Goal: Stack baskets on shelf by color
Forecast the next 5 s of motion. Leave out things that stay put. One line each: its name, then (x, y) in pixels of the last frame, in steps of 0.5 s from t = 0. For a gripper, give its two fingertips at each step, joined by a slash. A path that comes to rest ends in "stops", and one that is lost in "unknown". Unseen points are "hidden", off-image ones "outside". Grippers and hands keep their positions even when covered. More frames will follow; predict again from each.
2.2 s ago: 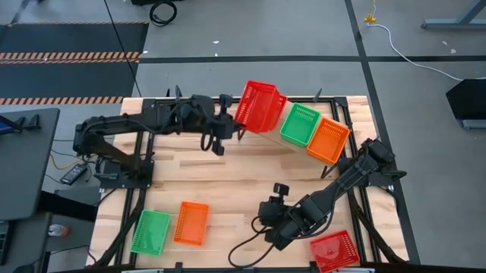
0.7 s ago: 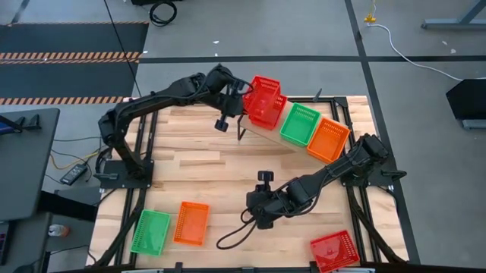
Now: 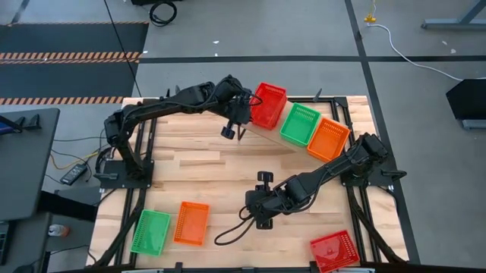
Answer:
robot's left gripper: (252, 120)/(252, 121) (252, 114)/(250, 120) (252, 101)/(250, 111) (238, 101)/(239, 109) (230, 124)/(230, 127) (222, 136)/(222, 140) (221, 161)/(220, 165) (208, 191)/(206, 196) (188, 206)/(187, 210) (170, 211)/(171, 215) (153, 239)/(153, 243)
robot's right gripper: (251, 205)/(252, 197) (251, 205)/(252, 198) (251, 205)/(252, 198) (242, 201)/(243, 194) (249, 193)/(251, 186) (268, 205)/(272, 199) (287, 244)/(294, 241) (287, 242)/(293, 239) (280, 221)/(284, 215) (276, 211)/(278, 204) (280, 205)/(283, 199)

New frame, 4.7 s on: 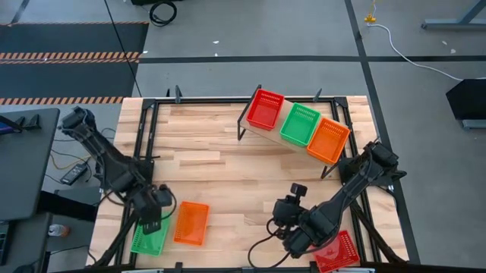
green plastic basket: (150, 232) (150, 232) (151, 234) (150, 227) (149, 220) (151, 213) (155, 206) (158, 199) (181, 180) (217, 154) (254, 128)
robot's left gripper: (159, 218)/(160, 222) (153, 253)/(153, 257) (147, 257)/(146, 263) (147, 252)/(145, 259) (150, 241)/(149, 247) (150, 222)/(150, 222) (159, 209)/(158, 213) (160, 209)/(159, 220) (163, 200)/(163, 201) (198, 173)/(198, 174) (242, 144)/(242, 145)

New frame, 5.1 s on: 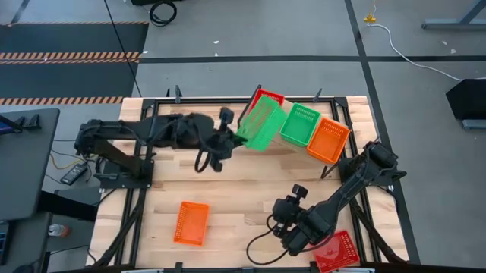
green plastic basket: (261, 123) (282, 121) (289, 124) (292, 120) (299, 117) (299, 119) (299, 122) stops
robot's left gripper: (246, 140)/(246, 141) (266, 137)/(266, 138) (276, 139)/(276, 139) (274, 136)/(274, 137) (285, 133)/(285, 134) (285, 130)/(284, 134) (285, 126)/(283, 132) (278, 138)/(277, 144) (281, 139)/(281, 146) (269, 137)/(269, 142) (245, 142)/(244, 147)
robot's right gripper: (276, 207)/(279, 201) (268, 213)/(271, 206) (265, 222)/(268, 216) (259, 214)/(263, 209) (256, 215)/(260, 210) (255, 217)/(260, 212) (256, 218)/(260, 213) (269, 238)/(274, 234) (281, 240)/(287, 238) (306, 262)/(312, 260) (318, 252)/(325, 250)

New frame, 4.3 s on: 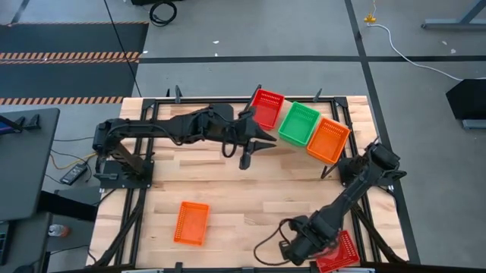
red plastic basket: (334, 251) (332, 249) (329, 247) (327, 245) (327, 244) (327, 242) (328, 241) (329, 240) (329, 240) (324, 232) (316, 220)
robot's left gripper: (276, 140)/(275, 145) (252, 138)/(251, 143) (240, 150)/(239, 155) (233, 161)/(231, 166) (233, 163)/(231, 168) (232, 172)/(230, 177) (229, 184)/(227, 189) (231, 177)/(230, 181) stops
robot's right gripper: (301, 255)/(308, 253) (314, 254)/(321, 253) (316, 254)/(323, 251) (319, 258)/(325, 255) (315, 260)/(322, 257) (313, 259)/(322, 255) (309, 259)/(316, 253) (313, 253)/(319, 246) (310, 251)/(315, 246) (310, 251)/(313, 248) (317, 250)/(317, 250)

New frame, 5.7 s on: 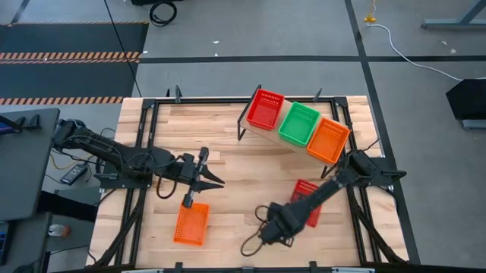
red plastic basket: (305, 203) (278, 159) (268, 129) (266, 107) (268, 98) (269, 98) (267, 101) (266, 105) stops
robot's left gripper: (225, 184)/(224, 187) (209, 177)/(208, 180) stops
robot's right gripper: (296, 222)/(296, 222) (267, 185)/(267, 185) (253, 148)/(253, 148) (253, 131)/(253, 131) (257, 114)/(258, 113) (257, 116)/(257, 116) (256, 117)/(257, 116) (257, 121)/(259, 116) (257, 121)/(260, 115) (254, 134)/(259, 128) (263, 128)/(267, 122)

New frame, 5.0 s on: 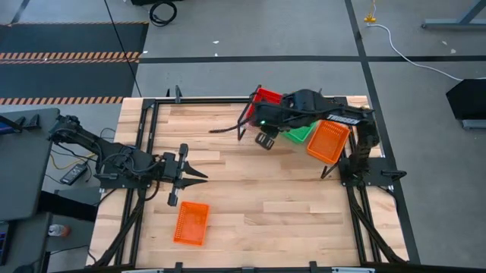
robot's right gripper: (263, 128)/(267, 122) (290, 137)/(295, 132) (289, 139)/(293, 134) (293, 141)/(294, 139) (297, 142)/(298, 140) (297, 142)/(298, 140) (295, 141)/(296, 140) (293, 142)/(294, 140) (290, 142)/(293, 136) (286, 155)/(290, 148) (293, 175)/(297, 168)

